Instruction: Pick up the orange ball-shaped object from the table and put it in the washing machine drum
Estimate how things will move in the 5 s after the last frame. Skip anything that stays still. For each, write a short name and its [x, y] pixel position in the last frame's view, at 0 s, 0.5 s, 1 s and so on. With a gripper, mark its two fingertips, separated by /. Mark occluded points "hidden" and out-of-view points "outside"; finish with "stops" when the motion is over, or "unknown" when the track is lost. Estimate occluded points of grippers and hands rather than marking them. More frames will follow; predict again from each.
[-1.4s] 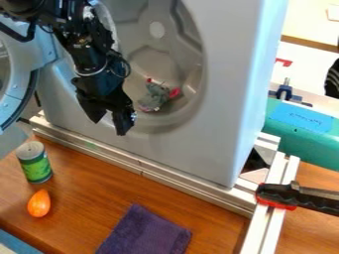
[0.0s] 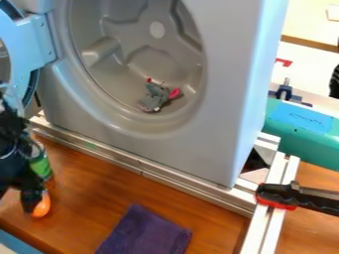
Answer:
orange pear-shaped toy: [39, 204] [36, 204] [28, 204] [36, 190] [56, 158] [88, 108] [102, 77] [134, 82] [141, 87] [146, 89] [148, 90]
grey and pink plush mouse: [158, 97] [158, 97] [158, 97] [158, 97] [158, 97] [158, 97] [158, 97] [160, 97] [168, 90] [169, 92] [169, 93]
black robot gripper: [0, 198]/[29, 212] [9, 212]/[39, 221] [8, 212]/[39, 219] [21, 199]/[45, 208] [43, 169]/[62, 178] [76, 121]/[95, 129] [91, 86]/[110, 92] [124, 89]/[144, 95] [127, 93]/[151, 101] [104, 84]/[132, 92] [85, 99]/[114, 110]

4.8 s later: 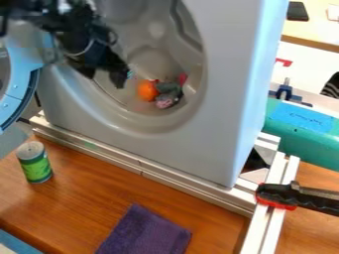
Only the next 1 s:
black robot gripper: [90, 78]/[120, 88] [79, 129]/[106, 143] [67, 179]/[93, 199]

